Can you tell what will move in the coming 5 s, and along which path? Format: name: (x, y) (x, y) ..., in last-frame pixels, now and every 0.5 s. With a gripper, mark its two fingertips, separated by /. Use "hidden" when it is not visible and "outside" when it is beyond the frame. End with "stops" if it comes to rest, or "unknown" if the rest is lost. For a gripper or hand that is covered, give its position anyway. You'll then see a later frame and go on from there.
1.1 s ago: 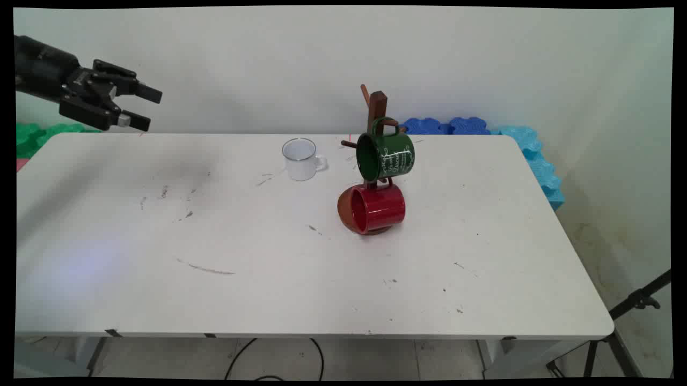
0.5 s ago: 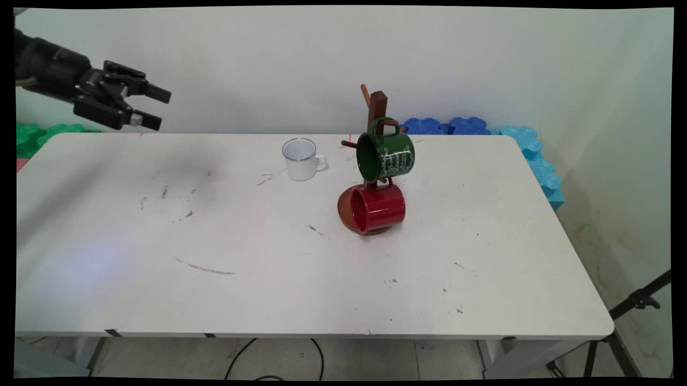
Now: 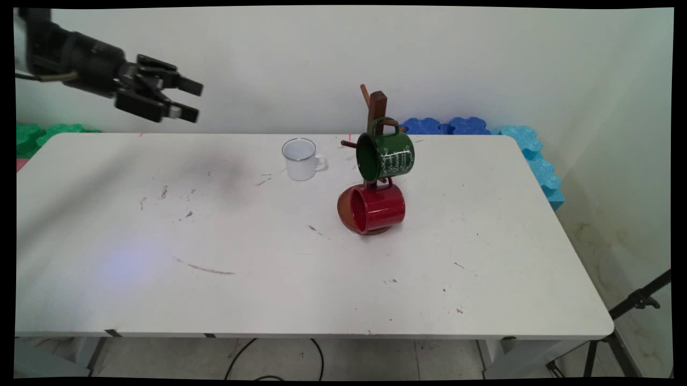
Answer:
black robot gripper: (196, 116)/(202, 90) (250, 132)/(248, 104) (293, 146)/(286, 118) (331, 164)/(318, 137) (367, 175)/(346, 150) (392, 179)/(369, 154) (402, 178)/(385, 159) (399, 172)/(393, 165) (399, 172)/(393, 165) (401, 176)/(395, 169) (400, 182)/(394, 175)

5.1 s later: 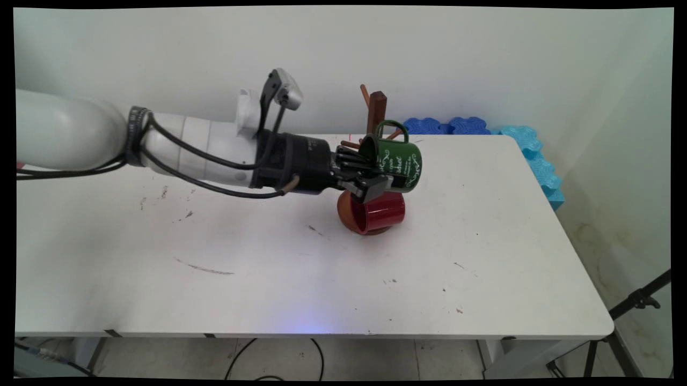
green mug with white lettering: (391, 162) (372, 160) (346, 136) (296, 123) (263, 134) (243, 149) (239, 160) (248, 172) (258, 183) (267, 190) (272, 194)
black robot gripper: (399, 183)/(394, 176) (377, 183)/(374, 174) (345, 162)/(343, 153) (290, 146)/(292, 139) (255, 157)/(257, 150) (232, 171)/(234, 165) (231, 182)/(233, 175) (240, 192)/(242, 185) (251, 200)/(253, 194) (260, 208)/(262, 201) (265, 211)/(267, 205)

